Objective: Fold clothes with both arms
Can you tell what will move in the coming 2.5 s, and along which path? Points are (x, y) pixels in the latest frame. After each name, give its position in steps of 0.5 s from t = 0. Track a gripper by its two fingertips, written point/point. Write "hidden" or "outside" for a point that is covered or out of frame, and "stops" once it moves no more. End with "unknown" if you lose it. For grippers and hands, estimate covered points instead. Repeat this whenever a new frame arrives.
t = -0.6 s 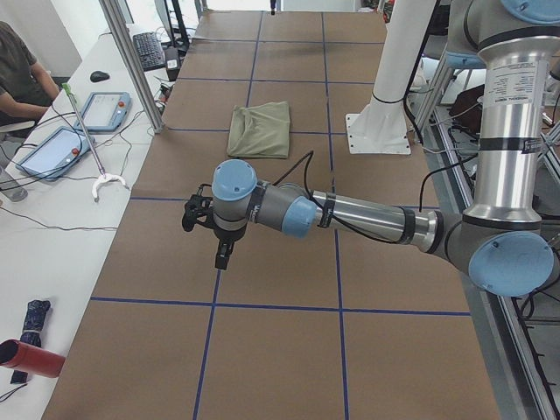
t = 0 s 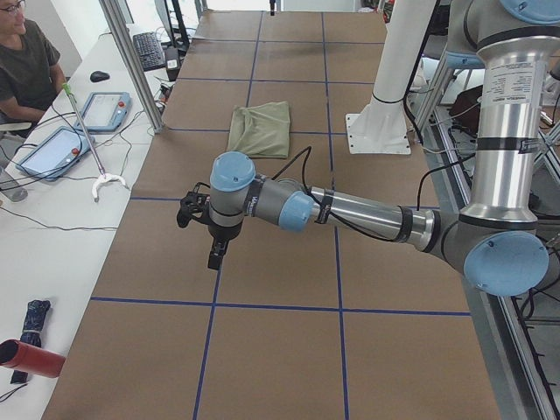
robot's left gripper: (215, 266)/(225, 238) (215, 261)/(225, 233) (225, 270)/(233, 241) (237, 284)/(243, 255) (242, 305)/(249, 275) (242, 306)/(249, 276)

